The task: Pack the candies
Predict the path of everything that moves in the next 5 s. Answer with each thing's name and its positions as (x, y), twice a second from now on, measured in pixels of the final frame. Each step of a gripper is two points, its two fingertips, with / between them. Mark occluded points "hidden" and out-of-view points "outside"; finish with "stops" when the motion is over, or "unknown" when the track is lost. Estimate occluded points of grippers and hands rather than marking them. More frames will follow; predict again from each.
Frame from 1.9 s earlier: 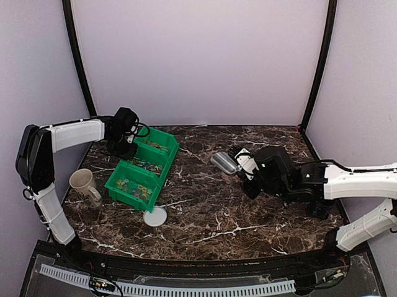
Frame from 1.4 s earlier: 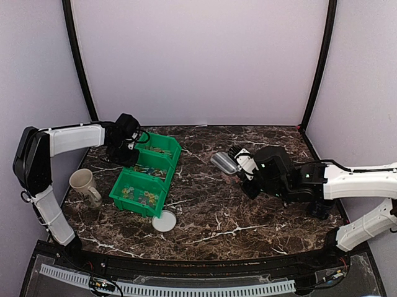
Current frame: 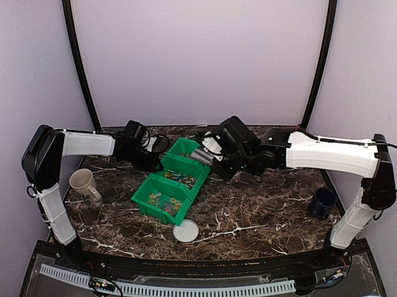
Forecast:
green three-compartment candy bin: (174, 180) (169, 175) (169, 174) (168, 174) (168, 171) (175, 162) (175, 163) (170, 174) (169, 176) (168, 177) (167, 179)
metal scoop: (206, 158) (211, 147) (212, 150) (212, 153) (214, 150) (217, 136) (208, 146) (202, 155) (193, 162) (184, 170) (176, 176)
robot's left gripper: (161, 168)/(162, 168) (154, 164)/(156, 164) (151, 161)/(157, 161) (154, 166)/(156, 166) (154, 166)/(155, 166) (165, 162)/(166, 161) (167, 163)/(168, 162) (162, 170)/(164, 170) (160, 169)/(162, 169) stops
robot's right gripper: (216, 162)/(218, 161) (220, 154)/(222, 153) (221, 158)/(222, 156) (221, 161)/(223, 159) (223, 160)/(224, 158) (224, 148)/(225, 146) (217, 153)/(219, 152) (211, 163)/(212, 161) (208, 174)/(209, 173) (197, 176)/(198, 175) (187, 179)/(188, 178)

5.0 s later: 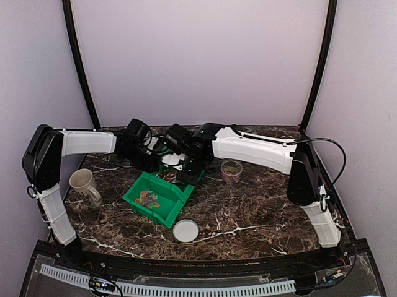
metal scoop: (176, 176) (174, 178) (175, 177) (181, 176) (185, 172) (192, 165) (208, 156) (225, 161) (241, 166) stops
robot's right gripper: (186, 179)/(187, 178) (179, 181)/(180, 179) (183, 182)/(185, 180) (188, 180)/(190, 178) (193, 178)/(194, 177) (199, 175)/(200, 173) (221, 160)/(223, 159) (247, 165)/(249, 164) (252, 173)/(254, 171) stops

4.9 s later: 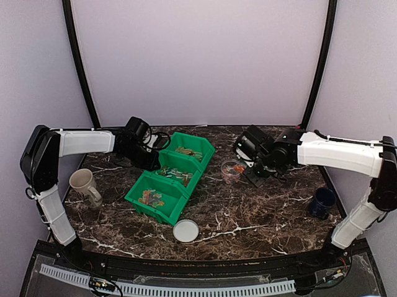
metal scoop: (243, 167) (244, 166) (241, 164) (227, 162) (202, 165) (191, 175) (185, 179) (177, 182) (173, 183) (173, 183) (179, 183)
robot's right gripper: (254, 173)/(256, 172) (255, 171)/(257, 169) (255, 170)/(257, 169) (234, 166)/(235, 164) (211, 163)/(212, 161) (204, 173)/(205, 171) (203, 178)/(204, 175) (193, 183)/(193, 181) (185, 188)/(185, 186) (175, 188)/(176, 186) (185, 190)/(186, 189)

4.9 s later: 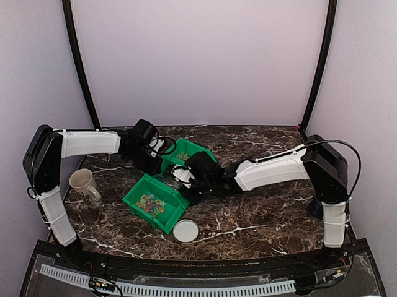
metal scoop: (177, 184) (183, 179) (189, 174) (197, 167) (208, 159) (231, 160) (241, 165) (242, 167) (243, 168) (243, 168) (237, 166)
robot's right gripper: (182, 190)/(183, 189) (191, 189)/(192, 188) (198, 182)/(200, 180) (207, 177)/(208, 176) (213, 170)/(215, 169) (242, 166)/(243, 165) (252, 170)/(254, 168) (253, 172)/(254, 171) (254, 173)/(255, 171) (257, 171)/(258, 169) (248, 169)/(250, 167)

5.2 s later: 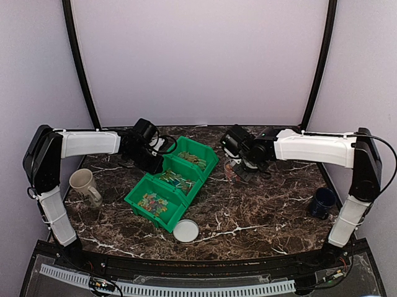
green three-compartment candy bin: (172, 182) (172, 182) (172, 182) (174, 184) (178, 169) (180, 170) (178, 179) (176, 186) (173, 186) (169, 187) (165, 189)
metal scoop: (234, 165) (233, 165) (231, 163) (225, 149) (229, 127) (232, 118) (234, 125) (231, 128) (225, 131) (217, 146) (207, 166)
robot's left gripper: (160, 170)/(162, 170) (160, 170)/(162, 171) (160, 170)/(162, 171) (162, 171)/(164, 171) (166, 161)/(167, 161) (172, 165)/(173, 165) (170, 184)/(171, 183) (168, 187)/(169, 186) (164, 184)/(165, 183) (156, 178)/(158, 178) (154, 178)/(155, 178)
robot's right gripper: (246, 168)/(247, 166) (242, 169)/(244, 168) (241, 167)/(243, 166) (235, 151)/(236, 150) (235, 139)/(237, 137) (238, 128)/(239, 127) (241, 132)/(243, 131) (237, 137)/(239, 136) (235, 139)/(237, 138) (223, 156)/(224, 155) (215, 170)/(216, 168)

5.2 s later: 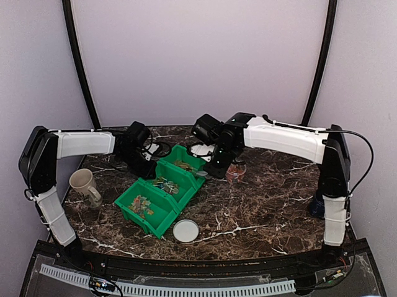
metal scoop: (203, 173) (198, 172) (196, 171) (197, 172) (197, 172) (194, 170) (192, 168) (199, 172) (203, 175) stops
robot's right gripper: (214, 173)/(215, 171) (203, 172)/(204, 171) (200, 171)/(201, 170) (200, 170)/(201, 169) (206, 174)/(206, 172) (201, 171)/(202, 170) (198, 170)/(199, 168) (208, 174)/(208, 172) (211, 177)/(212, 175) stops

